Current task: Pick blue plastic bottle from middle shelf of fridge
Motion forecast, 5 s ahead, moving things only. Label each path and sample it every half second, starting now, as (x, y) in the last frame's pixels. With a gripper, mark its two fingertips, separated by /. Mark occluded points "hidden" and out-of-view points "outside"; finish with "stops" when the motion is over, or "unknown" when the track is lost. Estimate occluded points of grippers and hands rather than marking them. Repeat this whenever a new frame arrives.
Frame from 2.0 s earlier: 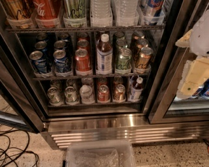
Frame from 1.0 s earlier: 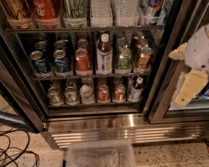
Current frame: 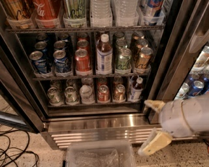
robot gripper: (145, 102)/(140, 154) (135, 105)/(125, 155) (126, 103)/(110, 151) (124, 98)/(104, 144) (125, 97)/(104, 141) (132, 92)/(107, 134) (152, 85)/(118, 121) (142, 76)/(105, 113) (123, 71)/(88, 111) (116, 72)/(80, 113) (100, 74)/(59, 117)

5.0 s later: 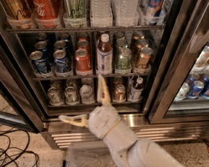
robot gripper: (100, 74)/(59, 117) (88, 75)/(44, 117) (93, 75)/(48, 110) (107, 73)/(60, 100) (120, 72)/(73, 89) (117, 75)/(82, 88) (114, 79)/(83, 89) (115, 75)/(85, 81) (117, 66)/(86, 72) (118, 65)/(84, 71) (119, 64)/(81, 71)

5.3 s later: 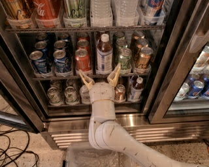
blue-labelled plastic bottle: (104, 55) (104, 55) (104, 55) (104, 55) (104, 55) (104, 55) (104, 53) (104, 53) (105, 57) (108, 64) (106, 71)
robot gripper: (119, 64)/(80, 70) (117, 62)/(84, 67) (115, 61)/(89, 64) (113, 59)/(91, 61) (114, 56)/(91, 58) (114, 55)/(91, 56) (113, 53)/(94, 55) (113, 54)/(94, 56) (114, 56)/(95, 58) (116, 59)/(97, 60) (114, 63)/(93, 67)

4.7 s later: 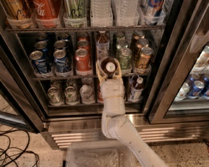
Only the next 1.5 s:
blue-labelled plastic bottle: (108, 66) (104, 73) (100, 80) (97, 84)
blue-labelled plastic bottle: (103, 46) (103, 49) (104, 52) (104, 54)
robot gripper: (117, 60)/(98, 61) (112, 64)/(91, 70) (108, 69)/(85, 79) (105, 72)/(81, 85)

